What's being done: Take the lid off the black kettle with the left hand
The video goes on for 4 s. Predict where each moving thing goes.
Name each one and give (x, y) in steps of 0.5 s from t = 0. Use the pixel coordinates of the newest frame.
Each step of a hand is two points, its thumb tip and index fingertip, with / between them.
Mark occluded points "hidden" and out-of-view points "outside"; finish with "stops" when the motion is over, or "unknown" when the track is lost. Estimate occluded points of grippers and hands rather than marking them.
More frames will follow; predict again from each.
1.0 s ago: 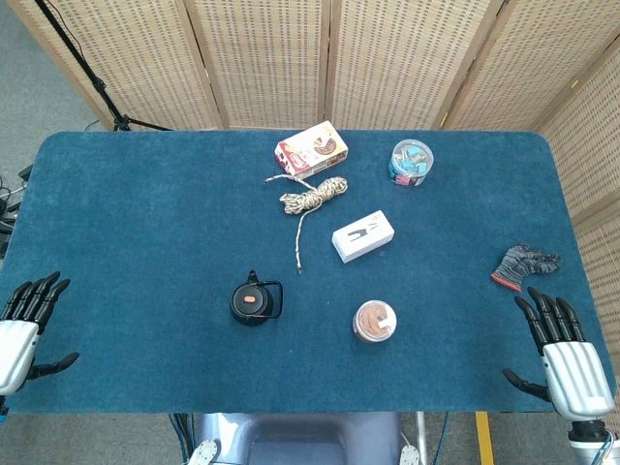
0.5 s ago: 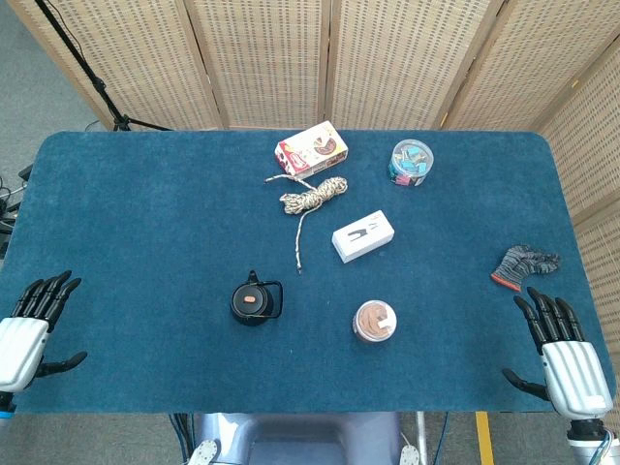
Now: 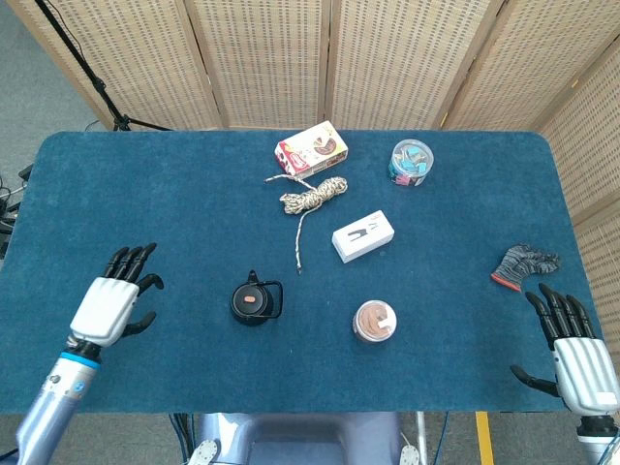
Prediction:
black kettle lid with brown knob: (250, 300) (250, 300) (250, 300) (250, 300) (249, 300) (222, 280) (201, 280) (198, 283) (198, 285)
left robot hand: (154, 314)/(162, 287) (216, 308)/(223, 290) (239, 306)/(245, 291) (246, 304)/(250, 294) (245, 305)/(249, 294) (219, 285)/(222, 274) (199, 283)/(201, 273) (149, 295)/(144, 262) (92, 310)/(77, 247)

